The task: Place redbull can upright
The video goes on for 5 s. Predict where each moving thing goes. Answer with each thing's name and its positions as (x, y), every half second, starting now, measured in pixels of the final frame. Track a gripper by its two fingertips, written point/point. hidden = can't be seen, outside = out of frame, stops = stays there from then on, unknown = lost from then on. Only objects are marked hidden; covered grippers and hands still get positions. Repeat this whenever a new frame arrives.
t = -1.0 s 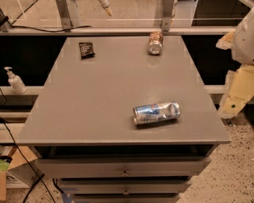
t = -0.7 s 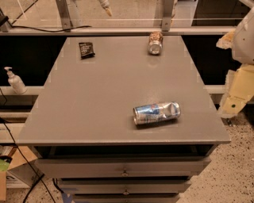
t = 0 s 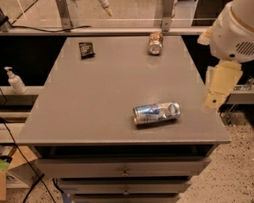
silver and blue Red Bull can: (157, 113) (157, 113) (157, 113) (157, 113) (157, 113) (157, 113) (157, 113) (155, 110) (157, 107) (157, 94) (161, 82)
robot gripper with yellow fingers: (209, 110)/(199, 41) (183, 110)/(169, 43) (165, 111)/(151, 44) (166, 114)/(153, 53) (168, 121)/(156, 65) (167, 128)/(155, 80) (164, 133)/(153, 89) (159, 122)/(153, 100) (161, 118)/(158, 103) (160, 105)/(160, 90) (162, 94)/(161, 79)

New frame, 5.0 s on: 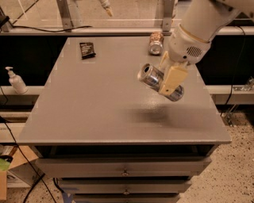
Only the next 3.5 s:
silver and blue Red Bull can: (161, 82) (159, 77) (156, 76) (153, 79) (150, 83) (148, 85) (149, 88) (147, 77)
robot gripper with yellow fingers: (162, 94)/(161, 79) (159, 88)/(157, 74) (156, 88)/(156, 73) (150, 90)/(152, 76) (147, 94)/(149, 79) (144, 95)/(147, 81) (144, 96)/(148, 80) (151, 109)/(154, 69)

